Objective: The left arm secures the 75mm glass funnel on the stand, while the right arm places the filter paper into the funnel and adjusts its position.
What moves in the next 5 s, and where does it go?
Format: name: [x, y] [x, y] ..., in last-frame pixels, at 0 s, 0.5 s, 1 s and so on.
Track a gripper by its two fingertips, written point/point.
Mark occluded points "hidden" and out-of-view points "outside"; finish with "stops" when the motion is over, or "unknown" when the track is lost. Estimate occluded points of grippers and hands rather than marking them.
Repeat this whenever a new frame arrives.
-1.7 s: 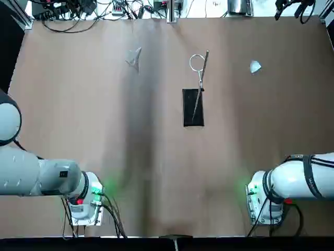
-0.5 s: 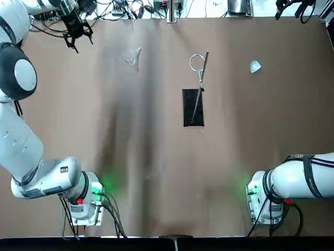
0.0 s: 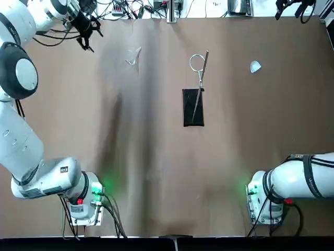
clear glass funnel: [134, 59] [134, 59] [134, 59] [134, 59] [134, 59] [134, 59] [134, 59] [134, 58] [133, 47] [135, 42] [140, 45]
left gripper: [94, 52]/[103, 37] [111, 44]/[115, 26] [116, 49]/[118, 31] [120, 55]/[121, 38] [122, 56]/[123, 40] [125, 57]/[126, 43] [128, 56]/[129, 47] [129, 50]/[130, 47] [126, 37]/[127, 35] [128, 32]/[130, 31] [135, 35]/[137, 33]
right gripper: [276, 20]/[296, 18] [276, 20]/[296, 18] [276, 21]/[296, 19] [276, 21]/[296, 19] [276, 21]/[296, 19] [276, 21]/[295, 19] [274, 24]/[294, 22] [270, 31]/[289, 30] [266, 39]/[283, 39] [265, 44]/[277, 45] [264, 49]/[273, 48]

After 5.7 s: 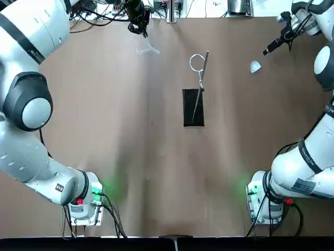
clear glass funnel: [147, 48] [147, 46] [147, 43] [156, 41] [165, 39] [176, 37] [187, 33] [191, 37] [194, 45] [196, 51] [197, 56]
white filter paper cone: [255, 66] [255, 66] [255, 66] [255, 65] [254, 63] [255, 59] [261, 47] [266, 43] [259, 41] [254, 39] [249, 38]
left gripper: [145, 38]/[147, 37] [145, 36]/[147, 35] [146, 34]/[147, 33] [155, 33]/[157, 32] [165, 33]/[167, 31] [174, 34]/[177, 31] [185, 35]/[190, 32] [190, 41]/[194, 38] [193, 48]/[197, 45] [195, 54]/[199, 51] [198, 60]/[202, 57]
right gripper: [264, 54]/[267, 53] [260, 59]/[263, 59] [257, 63]/[259, 64] [256, 62]/[258, 63] [256, 61]/[257, 62] [256, 58]/[258, 59] [262, 46]/[264, 47] [268, 42]/[270, 44] [261, 41]/[264, 42] [256, 39]/[259, 40] [251, 38]/[254, 39]

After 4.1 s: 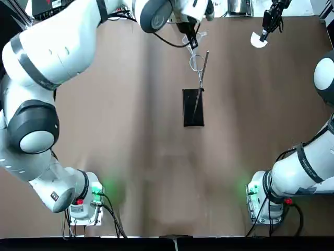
clear glass funnel: [194, 46] [196, 52] [198, 57] [199, 62] stops
white filter paper cone: [258, 41] [253, 39] [248, 38] [242, 36] [222, 36] [205, 41] [199, 51] [197, 60] stops
left gripper: [193, 49]/[197, 46] [196, 55]/[200, 52] [198, 61]/[202, 58] [200, 65]/[204, 62] [177, 44]/[187, 44] [130, 31]/[147, 34] [96, 27]/[112, 28] [76, 24]/[94, 26] [66, 23]/[84, 24] [59, 21]/[77, 22] [56, 21]/[74, 22]
right gripper: [260, 40]/[263, 41] [255, 39]/[258, 40] [250, 38]/[253, 39] [245, 37]/[247, 38] [225, 36]/[227, 37] [209, 42]/[211, 43] [202, 50]/[206, 52] [198, 53]/[206, 56] [215, 45]/[227, 49] [237, 36]/[252, 38] [250, 30]/[266, 31]

